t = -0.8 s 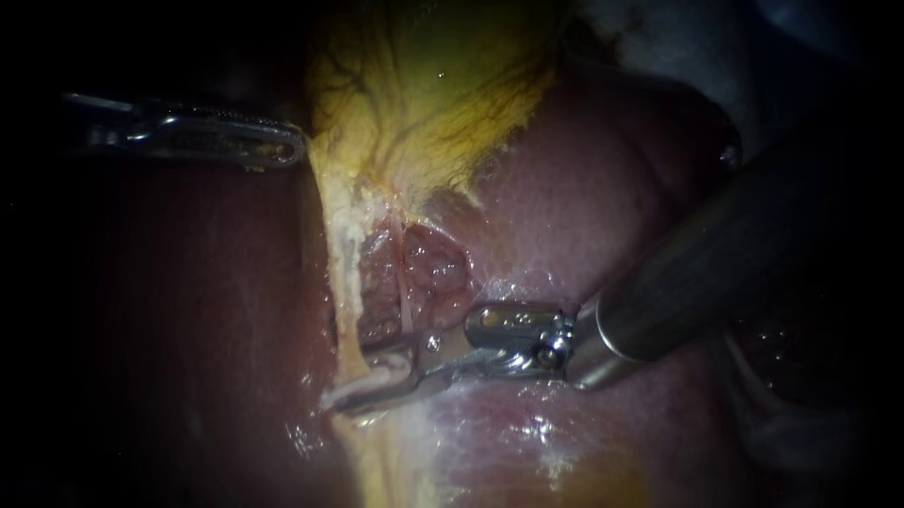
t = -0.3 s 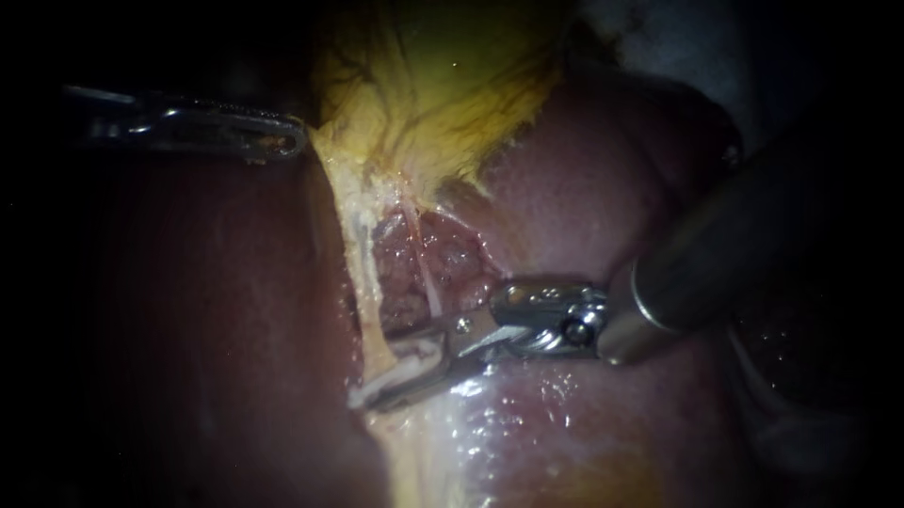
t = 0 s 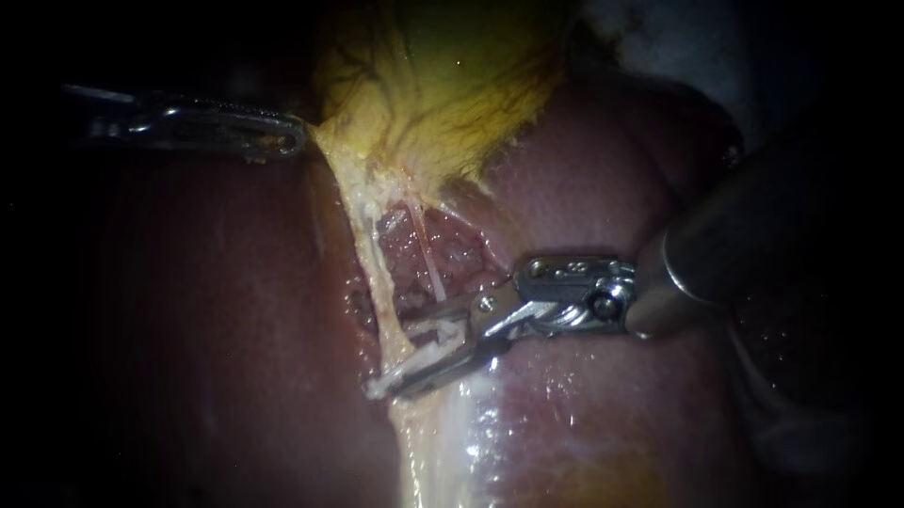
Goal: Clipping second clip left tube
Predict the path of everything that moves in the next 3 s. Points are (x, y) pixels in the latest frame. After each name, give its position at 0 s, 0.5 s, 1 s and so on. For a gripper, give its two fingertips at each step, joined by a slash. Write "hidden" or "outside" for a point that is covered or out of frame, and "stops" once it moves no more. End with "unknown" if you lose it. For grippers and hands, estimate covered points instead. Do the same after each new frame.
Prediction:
white surgical clip: (417, 350) (417, 350) (408, 354) (399, 358) (390, 363) (383, 374) (376, 385)
right gripper: (388, 398)/(376, 340) (388, 399)/(376, 341) (382, 403)/(365, 345) (375, 406)/(355, 349) (366, 408)/(344, 354) (348, 401)/(333, 364) (329, 394)/(322, 375)

